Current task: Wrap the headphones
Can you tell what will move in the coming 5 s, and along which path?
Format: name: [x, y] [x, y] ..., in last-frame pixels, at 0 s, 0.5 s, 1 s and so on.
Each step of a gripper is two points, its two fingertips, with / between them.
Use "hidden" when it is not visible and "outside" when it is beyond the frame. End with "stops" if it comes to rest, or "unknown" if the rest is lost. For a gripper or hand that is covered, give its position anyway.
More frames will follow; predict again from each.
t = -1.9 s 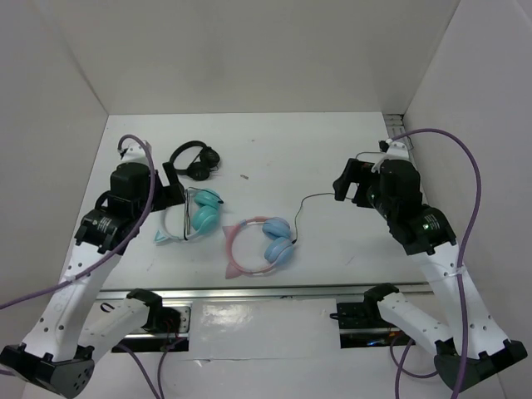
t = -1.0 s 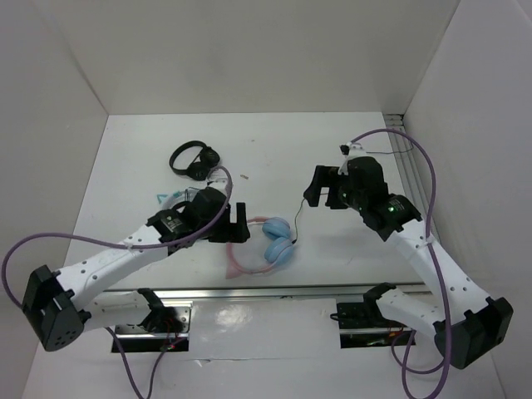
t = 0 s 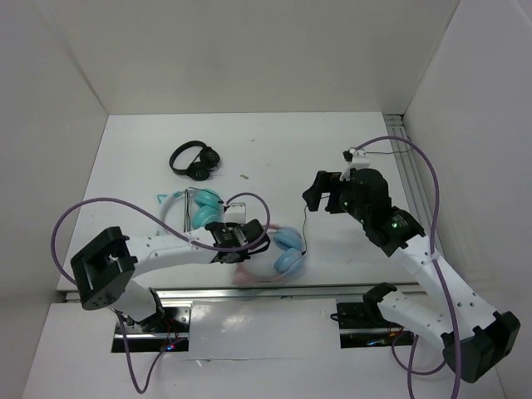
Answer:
pink and blue cat-ear headphones with cable: [270, 254] [242, 211] [213, 179] [206, 172] [206, 175] [235, 202] [262, 239] [263, 252] [258, 231] [249, 198] [239, 158]
robot's left gripper: [235, 252]/[236, 252] [181, 185]/[182, 184] [150, 164]/[151, 164] [159, 168]/[160, 168] [158, 168]/[159, 168] [194, 180]/[195, 181] [242, 224]/[243, 224] [240, 221]/[241, 222] [230, 210]/[230, 211] [203, 180]/[203, 181] [197, 156]/[198, 156]
robot's right gripper: [304, 194]/[331, 193] [301, 192]/[324, 185] [280, 190]/[301, 178] [274, 183]/[293, 166] [281, 171]/[281, 171] [290, 183]/[290, 183] [280, 209]/[280, 209] [278, 208]/[279, 207] [257, 214]/[266, 201] [257, 210]/[259, 207] [250, 228]/[250, 228]

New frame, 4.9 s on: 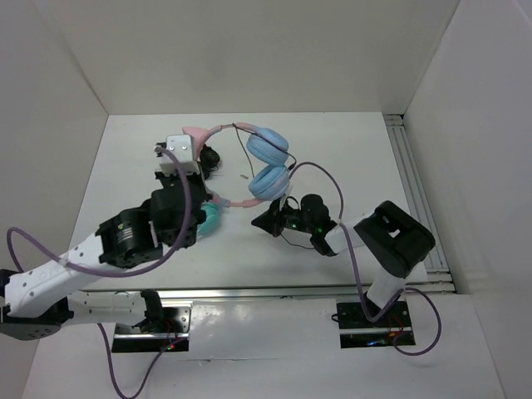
pink and blue cat-ear headphones with cable: [243, 165] [225, 130] [223, 157] [236, 199] [261, 253] [251, 248] [250, 218] [237, 176] [222, 149] [231, 161] [251, 205]
robot's left gripper: [195, 163]/[196, 163] [181, 137]/[182, 137] [179, 157]/[180, 157] [212, 212]/[213, 212] [233, 236]/[234, 236] [220, 225]/[220, 225] [209, 188]/[210, 189] [191, 176]/[192, 176] [180, 145]/[181, 145] [188, 158]/[189, 158] [220, 194]/[220, 194]
robot's right gripper: [251, 222]/[251, 222] [244, 247]/[244, 247] [237, 249]/[237, 249] [260, 207]/[260, 207] [283, 193]/[284, 192] [272, 197]/[275, 194] [256, 214]/[258, 211] [257, 221]/[257, 220] [243, 247]/[243, 246] [230, 250]/[230, 249] [262, 196]/[263, 195]

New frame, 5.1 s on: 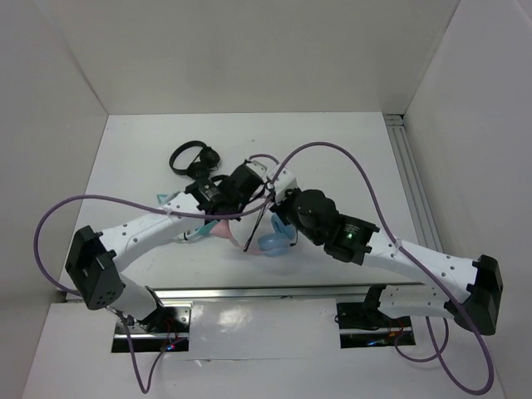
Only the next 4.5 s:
pink and blue cat-ear headphones with cable: [258, 226] [253, 232] [247, 244] [234, 222] [219, 182] [250, 204] [262, 235] [266, 241] stops
robot's left gripper: [231, 207]/[231, 207] [219, 213]/[220, 213] [225, 221]/[225, 221] [200, 204]/[201, 204] [185, 180]/[186, 180] [226, 210]/[226, 211] [228, 230]/[229, 230] [232, 237]/[240, 237] [236, 225]/[263, 228] [184, 187]/[217, 191]
robot's right gripper: [273, 194]/[273, 193] [279, 197]/[279, 196] [278, 195]/[288, 188] [286, 188]/[314, 174] [287, 184]/[315, 171] [300, 167]/[332, 161] [317, 156]/[352, 155] [309, 163]/[342, 160] [301, 167]/[334, 163] [313, 172]/[346, 169]

